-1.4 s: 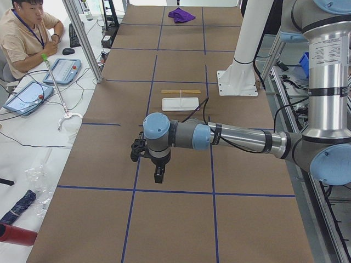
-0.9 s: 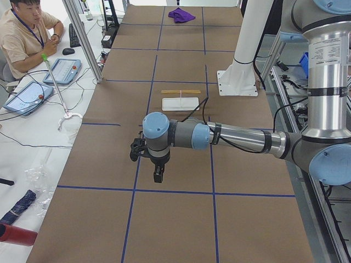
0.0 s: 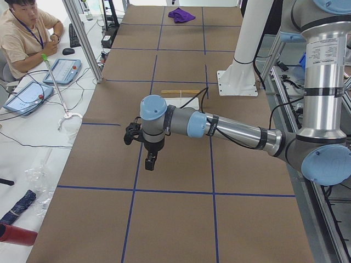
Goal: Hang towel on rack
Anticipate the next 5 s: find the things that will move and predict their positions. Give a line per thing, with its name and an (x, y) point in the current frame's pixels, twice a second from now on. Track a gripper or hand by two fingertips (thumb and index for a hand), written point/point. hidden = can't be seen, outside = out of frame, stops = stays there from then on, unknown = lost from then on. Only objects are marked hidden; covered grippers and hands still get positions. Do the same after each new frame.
purple towel: (181, 15) (181, 15) (181, 15) (181, 15) (181, 15) (181, 15) (180, 16) (178, 18) (172, 22) (170, 31) (169, 43)
hand on the left: (54, 42)/(57, 44) (54, 42)/(57, 44) (54, 42)/(57, 44) (54, 42)/(56, 44) (54, 42)/(56, 44) (44, 33)/(43, 29) (36, 25)/(33, 20) (34, 22)/(32, 18) (45, 28)/(47, 29) (48, 28)/(52, 31) (47, 25)/(51, 28)
robot's left gripper: (149, 166)/(156, 148) (132, 152)/(143, 137) (127, 147)/(138, 133) (126, 146)/(138, 131) (126, 145)/(138, 131) (126, 146)/(138, 131) (126, 146)/(138, 132) (126, 141)/(139, 128) (136, 128)/(147, 115) (144, 107)/(151, 92) (154, 83)/(155, 68)
robot's right gripper: (173, 6)/(170, 1) (173, 7)/(170, 2) (179, 11)/(175, 5) (183, 19)/(179, 13) (185, 22)/(182, 18) (187, 23)/(183, 19) (183, 19)/(182, 19) (175, 15)/(175, 15) (167, 13)/(167, 13) (165, 26)/(165, 26) (164, 39)/(164, 39)

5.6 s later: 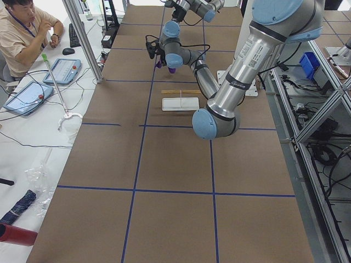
purple towel: (167, 56) (170, 57) (172, 57) (172, 57) (173, 63) (174, 72) (174, 80) (174, 88) (173, 95) (173, 97) (173, 98)
hand on the left: (47, 22)/(50, 24) (53, 35)/(57, 37) (56, 40)/(59, 42) (56, 40)/(60, 41) (55, 39)/(59, 40) (53, 38)/(57, 38) (52, 37)/(56, 38) (52, 39)/(56, 39) (53, 40)/(56, 41) (52, 39)/(56, 40) (51, 38)/(55, 39)
robot's left gripper: (161, 65)/(158, 56) (163, 62)/(159, 53) (166, 61)/(162, 52) (166, 56)/(165, 55) (166, 56)/(165, 56) (166, 58)/(166, 58) (168, 71)/(168, 70) (169, 90)/(170, 89) (168, 99)/(168, 99) (165, 105)/(165, 105) (163, 109)/(164, 106)
robot's right gripper: (165, 38)/(165, 38) (169, 34)/(169, 34) (170, 33)/(170, 33) (171, 33)/(171, 33) (174, 35)/(173, 35) (181, 39)/(176, 39) (175, 38)/(171, 34) (174, 30)/(170, 24) (174, 21)/(170, 15) (173, 18)/(168, 12) (172, 16)/(168, 10)

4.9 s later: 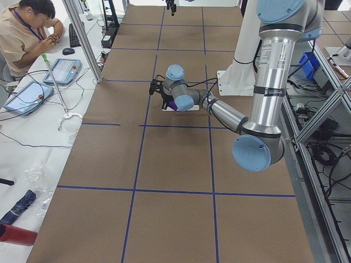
hand on the left: (51, 38)/(55, 39) (50, 38)/(54, 39) (52, 39)/(55, 41) (53, 41)/(57, 43) (55, 42)/(59, 44) (56, 41)/(60, 43) (50, 44)/(53, 45) (42, 46)/(46, 48) (42, 50)/(46, 53) (47, 54)/(50, 60) (48, 53)/(51, 59)
robot's left gripper: (164, 108)/(164, 106) (157, 117)/(162, 107) (136, 142)/(146, 130) (142, 176)/(148, 159) (152, 192)/(157, 173) (152, 193)/(157, 173) (153, 194)/(158, 174) (149, 188)/(155, 169) stops
robot's right gripper: (172, 16)/(168, 11) (173, 12)/(170, 6) (176, 6)/(175, 1) (175, 4)/outside stops

